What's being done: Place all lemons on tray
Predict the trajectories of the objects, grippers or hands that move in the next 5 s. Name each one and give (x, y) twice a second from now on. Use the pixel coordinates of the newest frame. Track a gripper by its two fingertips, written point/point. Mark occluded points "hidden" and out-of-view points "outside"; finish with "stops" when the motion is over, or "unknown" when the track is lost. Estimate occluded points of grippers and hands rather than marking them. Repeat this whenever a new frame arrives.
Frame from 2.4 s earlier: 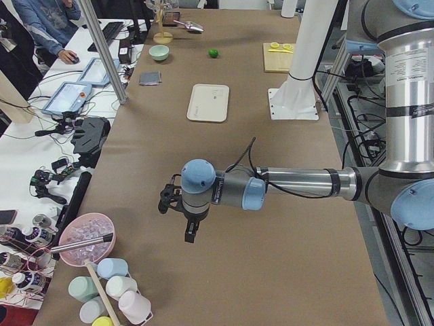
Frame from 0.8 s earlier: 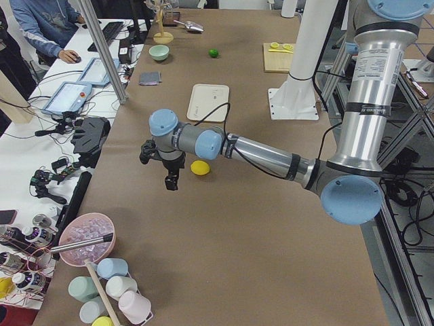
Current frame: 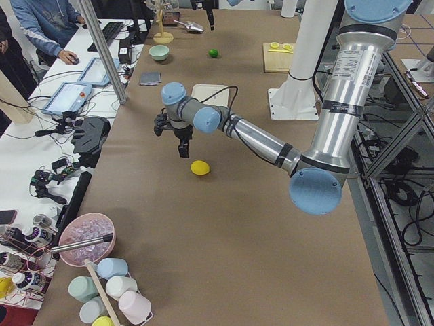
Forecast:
yellow lemon: (200, 168) (200, 168) (200, 168) (200, 168) (200, 168) (200, 168) (200, 168) (200, 168) (200, 168) (198, 164) (196, 160)
green lime: (213, 53) (213, 53) (213, 53) (213, 53) (213, 53) (213, 53) (213, 53) (213, 53) (213, 52) (212, 47) (211, 43)
robot's left gripper: (187, 157)/(190, 141) (200, 175)/(201, 157) (205, 175)/(205, 159) (206, 172)/(206, 157) (204, 172)/(205, 157) (204, 174)/(205, 159) (201, 177)/(203, 162) (199, 179)/(201, 164) (199, 179)/(201, 165) (199, 179)/(200, 168) (196, 174)/(198, 163)
robot's right gripper: (212, 30)/(210, 22) (213, 38)/(210, 31) (216, 40)/(213, 33) (214, 45)/(212, 38) (214, 51)/(212, 44) (215, 53)/(214, 45) (216, 54)/(215, 46) (216, 55)/(215, 47) (216, 55)/(216, 49) (216, 55)/(215, 50) (215, 49)/(215, 44)

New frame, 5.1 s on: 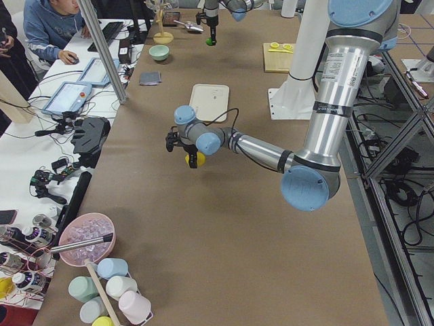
yellow lemon: (195, 159) (193, 118) (200, 101) (210, 101) (214, 102) (213, 105) (212, 109) stops
robot's left gripper: (195, 167)/(196, 156) (190, 123)/(191, 112) (200, 108)/(199, 99) (214, 109)/(213, 101) (216, 109)/(213, 101) (213, 114)/(211, 106) (212, 118)/(210, 110) (211, 119)/(210, 111) (211, 119)/(209, 109) (210, 115)/(208, 104) (198, 126)/(199, 114)
robot's right gripper: (214, 45)/(214, 41) (208, 35)/(208, 31) (208, 48)/(208, 43) (212, 68)/(212, 62) (212, 78)/(212, 72) (209, 85)/(209, 79) (212, 90)/(213, 84) (214, 94)/(215, 89) (214, 95)/(215, 86) (211, 85)/(213, 76) (213, 59)/(213, 50)

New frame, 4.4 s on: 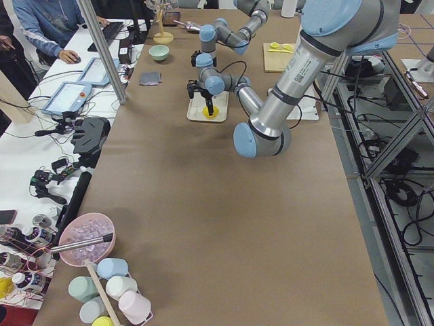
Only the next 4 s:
robot's left gripper: (211, 116)/(208, 105) (200, 124)/(200, 111) (180, 152)/(184, 137) (175, 183)/(180, 165) (183, 206)/(189, 185) (199, 230)/(204, 206) (204, 249)/(208, 224) (207, 261)/(210, 235) (203, 261)/(206, 235)
robot's right gripper: (212, 87)/(213, 78) (213, 62)/(213, 53) (209, 37)/(208, 29) (208, 14)/(206, 8) (214, 5)/outside (221, 4)/outside (217, 4)/outside (216, 1)/outside outside

